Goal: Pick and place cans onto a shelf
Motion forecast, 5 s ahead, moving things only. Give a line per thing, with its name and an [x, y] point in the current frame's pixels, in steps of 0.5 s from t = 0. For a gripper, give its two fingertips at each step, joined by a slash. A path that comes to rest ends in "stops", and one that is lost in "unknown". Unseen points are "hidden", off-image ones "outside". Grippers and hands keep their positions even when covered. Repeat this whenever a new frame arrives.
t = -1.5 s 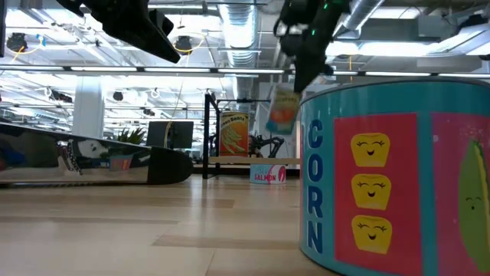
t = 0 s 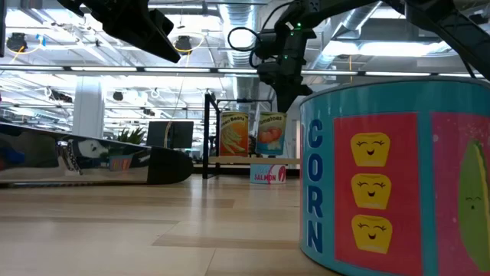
robot's right gripper: [280, 115]/[280, 115] [277, 113]/[278, 113] [278, 113]/[278, 113] [277, 113]/[279, 114] [278, 114]/[282, 115] [292, 95]/[295, 96] outside outside [293, 67]/[295, 65] [281, 74]/[284, 71] [299, 94]/[301, 90]

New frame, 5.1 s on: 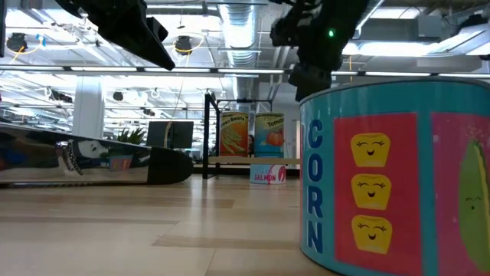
robot's right gripper: [297, 102]/[298, 98] [275, 118]/[277, 117] [269, 126]/[271, 125] [270, 127]/[273, 125] [271, 127]/[273, 125] [268, 126]/[271, 125] [284, 69]/[285, 72] [341, 45]/[340, 52] [391, 85]/[390, 91] [386, 98]/[385, 103] [385, 127]/[381, 133]

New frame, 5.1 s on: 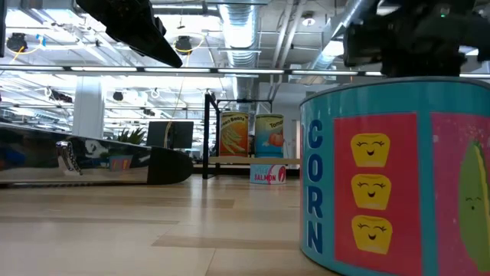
small orange patterned can: hidden hidden [334, 84] hidden hidden [299, 147] stops
robot's right gripper: [390, 145]/[384, 149] [360, 159]/[361, 159] [325, 54]/[325, 54] [298, 110]/[298, 110] [294, 140]/[294, 140] [288, 139]/[291, 140] [289, 127]/[292, 127] [330, 72]/[331, 75] [335, 87]/[336, 93] [367, 51]/[363, 65] [381, 71]/[376, 87]

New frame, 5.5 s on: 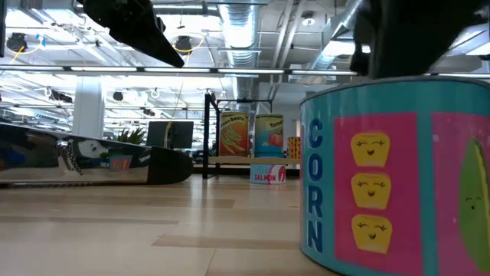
teal and pink corn can: [412, 179] [433, 179] [353, 94] [339, 90] [326, 127] [316, 142] [311, 143] [306, 144] stops
robot's right gripper: [382, 96]/[377, 108] [381, 124]/[377, 136] [337, 81]/[337, 81] [336, 71]/[336, 71] [325, 117]/[325, 117] [315, 130]/[316, 130] [307, 132]/[307, 132] [304, 139]/[307, 140] [304, 132]/[307, 133] [298, 124]/[301, 125] [298, 124]/[299, 125]

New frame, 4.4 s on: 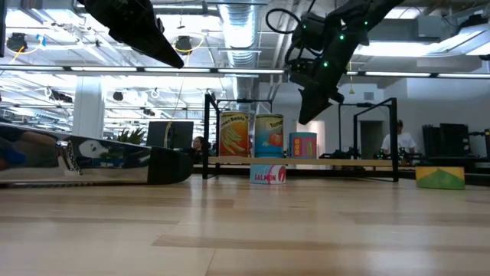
robot's right gripper: [299, 124]/[302, 124] [297, 124]/[299, 125] [293, 122]/[295, 123] [299, 124]/[301, 125] [301, 133]/[303, 133] [305, 136]/[307, 136] [298, 126]/[300, 126] [319, 93]/[321, 95] [384, 42]/[385, 46] [399, 18]/[398, 26] [445, 77]/[445, 79]

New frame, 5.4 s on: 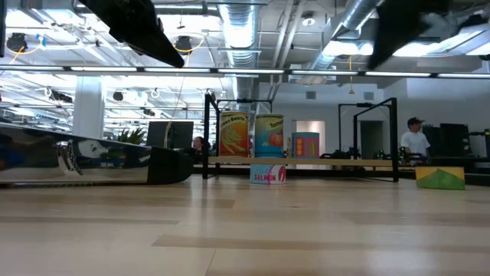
robot's left gripper: [183, 64]/[182, 63] [183, 65]/[182, 64] [182, 65]/[182, 64] [184, 65]/[184, 64] [185, 63]/[185, 63] [185, 63]/[185, 63] [185, 63]/[185, 63] [185, 63]/[185, 63] [185, 63]/[185, 63] [185, 64]/[185, 63] [176, 74]/[175, 74]
robot's right gripper: [366, 71]/[369, 70] [339, 132]/[341, 130] [326, 135]/[328, 133] [311, 119]/[312, 120] [304, 136]/[305, 136] [305, 135]/[306, 135] [307, 135]/[307, 135] [307, 135]/[308, 134] [295, 114]/[296, 115] [274, 107]/[275, 107] [263, 155]/[264, 153]

